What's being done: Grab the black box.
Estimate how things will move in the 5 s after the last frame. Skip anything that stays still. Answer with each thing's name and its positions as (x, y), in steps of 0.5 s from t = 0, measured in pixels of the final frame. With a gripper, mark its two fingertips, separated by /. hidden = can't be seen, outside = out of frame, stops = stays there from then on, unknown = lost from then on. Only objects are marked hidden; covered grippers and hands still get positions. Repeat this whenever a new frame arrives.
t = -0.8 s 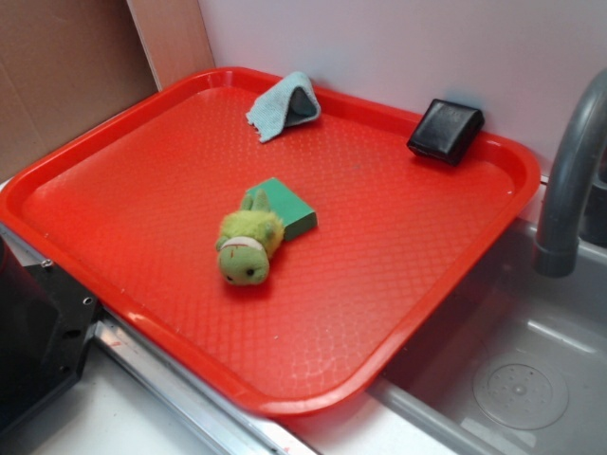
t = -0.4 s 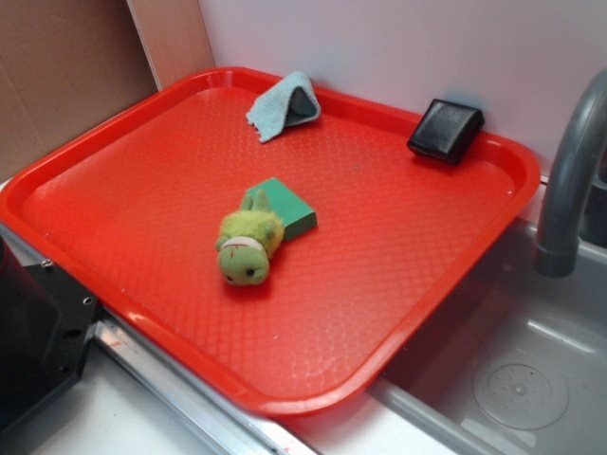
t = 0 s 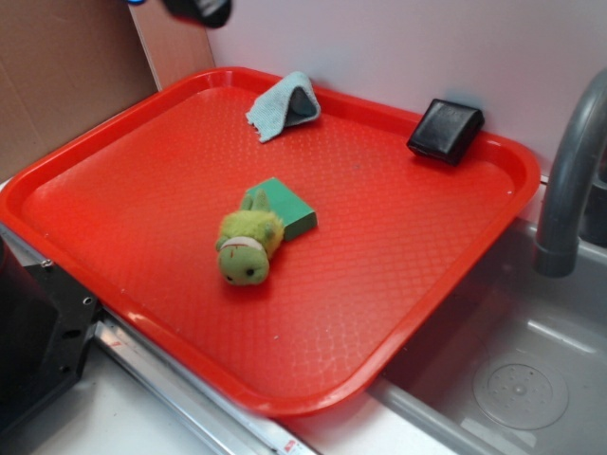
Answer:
black box: (446, 132) (446, 132) (446, 132) (446, 132) (446, 132) (444, 131) (442, 130) (437, 133) (429, 137) hidden hidden
robot's right gripper: outside outside/(314, 1) (269, 15)/(333, 28) (373, 97)/(438, 124) (434, 111)/(498, 137) (443, 105)/(506, 126) (432, 104)/(494, 124) (411, 117)/(472, 139) (412, 125)/(456, 140) (402, 110)/(441, 124) (255, 8)/(283, 13)

